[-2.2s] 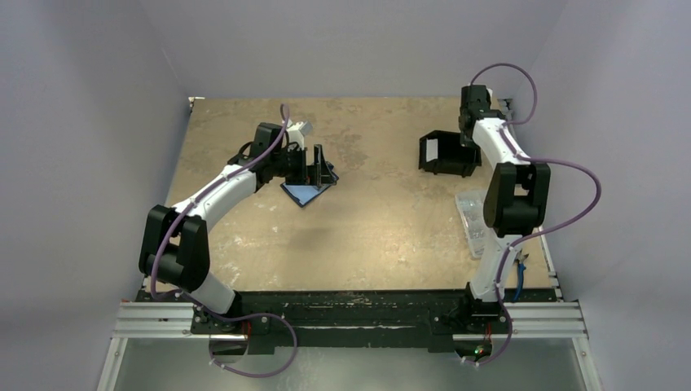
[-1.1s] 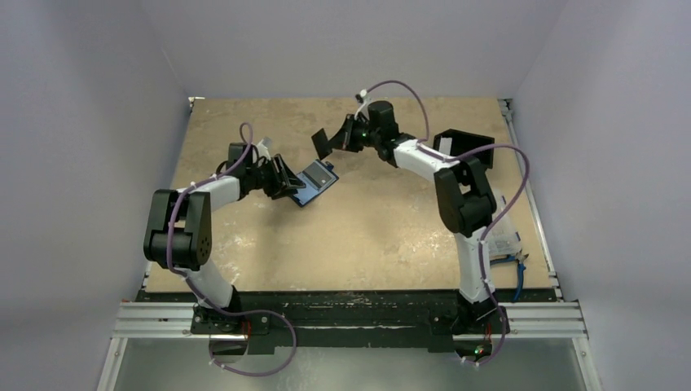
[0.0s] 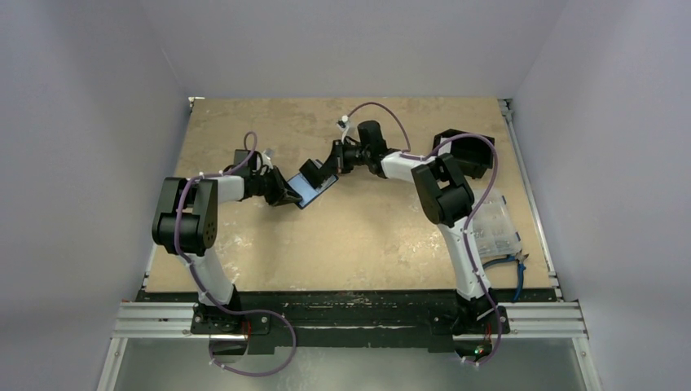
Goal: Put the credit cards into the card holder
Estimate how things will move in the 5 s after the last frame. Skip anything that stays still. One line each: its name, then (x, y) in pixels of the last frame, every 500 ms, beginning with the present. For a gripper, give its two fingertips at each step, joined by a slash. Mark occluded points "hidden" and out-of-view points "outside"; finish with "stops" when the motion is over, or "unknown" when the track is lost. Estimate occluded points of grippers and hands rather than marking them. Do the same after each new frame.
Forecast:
robot's right gripper: (318, 173)/(318, 173) (320, 174)/(320, 174) (319, 174)/(319, 174) (320, 176)/(320, 176) (321, 180)/(321, 180) (318, 181)/(318, 181) (314, 181)/(315, 181) (312, 176)/(317, 175) (305, 179)/(316, 173) (298, 193)/(310, 182) (297, 191)/(312, 181)

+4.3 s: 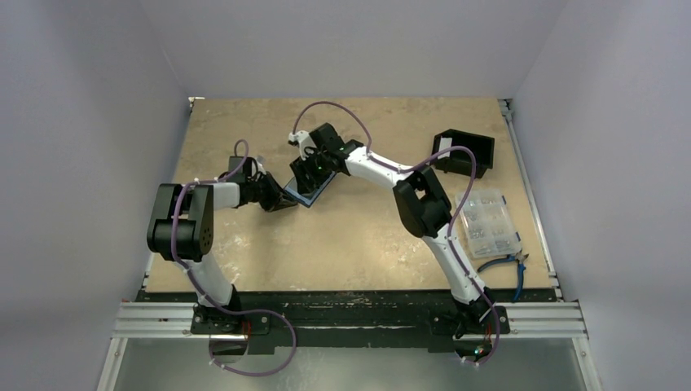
robot's left gripper: (295, 202)/(296, 202) (295, 202)/(296, 202) (289, 206)/(290, 206) (289, 205)/(290, 204) (292, 197)/(294, 195) (292, 198)/(298, 189) (292, 200)/(298, 191) (295, 198)/(299, 192) (296, 196)/(300, 191) (299, 191)/(302, 186) (300, 182)/(303, 177)
robot's right gripper: (299, 192)/(310, 183) (296, 195)/(310, 185) (298, 187)/(313, 179) (301, 189)/(310, 185) (305, 190)/(311, 187) (309, 188)/(310, 188) (309, 188)/(309, 188) (309, 188)/(309, 188) (309, 188)/(309, 188) (307, 188)/(311, 186) (310, 195)/(323, 190)

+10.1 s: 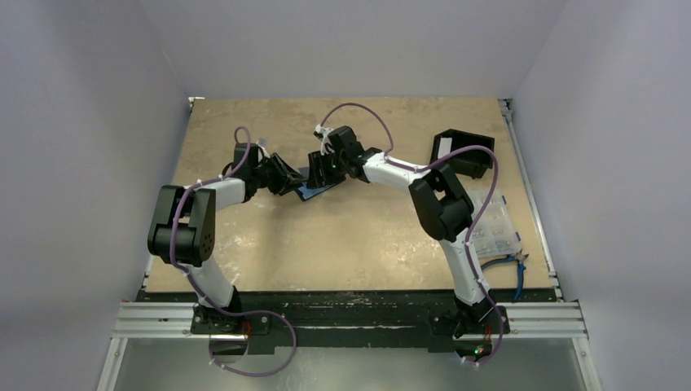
robot's left gripper: (302, 183)/(306, 178) (297, 176)/(307, 165) (298, 173)/(309, 161) (306, 172)/(315, 162) (329, 159)/(337, 149) (336, 161)/(350, 148) (307, 160)/(329, 158) (305, 171)/(327, 169) stops
robot's right gripper: (309, 185)/(321, 181) (311, 183)/(323, 180) (311, 183)/(323, 179) (312, 182)/(324, 179) (331, 175)/(348, 171) (427, 131)/(450, 137) (443, 143)/(466, 156) (434, 142)/(452, 154) (434, 140)/(446, 148) (438, 142)/(442, 145) (435, 139)/(447, 149)

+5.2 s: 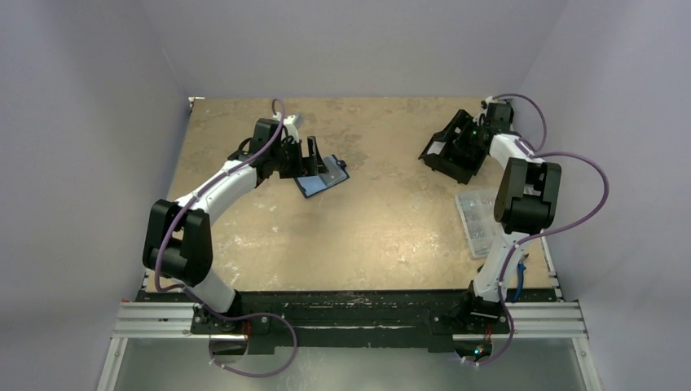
orange credit card: hidden hidden hidden hidden hidden hidden (446, 142) (445, 139) (385, 142) (326, 171) (319, 174)
robot's left gripper: (306, 173)/(327, 170) (306, 174)/(328, 172) (306, 175)/(328, 173) (306, 175)/(328, 173) (307, 176)/(328, 174) (307, 177)/(329, 174) (308, 177)/(329, 174) (309, 177)/(330, 175) (319, 165)/(330, 157) (301, 173)/(313, 164) (315, 180)/(316, 177)
robot's right gripper: (435, 138)/(451, 151) (431, 144)/(444, 156) (430, 143)/(442, 153) (430, 143)/(441, 153) (433, 144)/(439, 150) (435, 146)/(439, 150) (441, 145)/(442, 147) (454, 143)/(454, 144) (378, 143)/(378, 143) (325, 175)/(325, 175) (322, 177)/(322, 178)

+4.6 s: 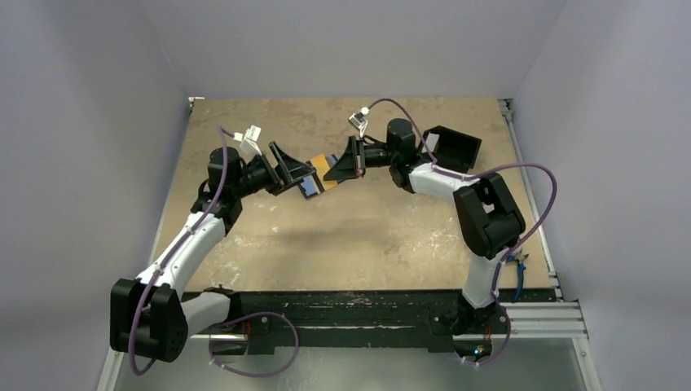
orange credit card: (323, 173) (319, 174) (308, 182) (309, 183) (314, 181) stops
robot's left gripper: (302, 178)/(314, 168) (316, 178)/(316, 177) (299, 183)/(300, 182) (308, 185)/(308, 185) (311, 183)/(312, 183) (315, 184)/(315, 183) stops
robot's right gripper: (325, 177)/(325, 177) (322, 178)/(322, 178) (316, 159)/(320, 160) (328, 168)/(328, 168) stops

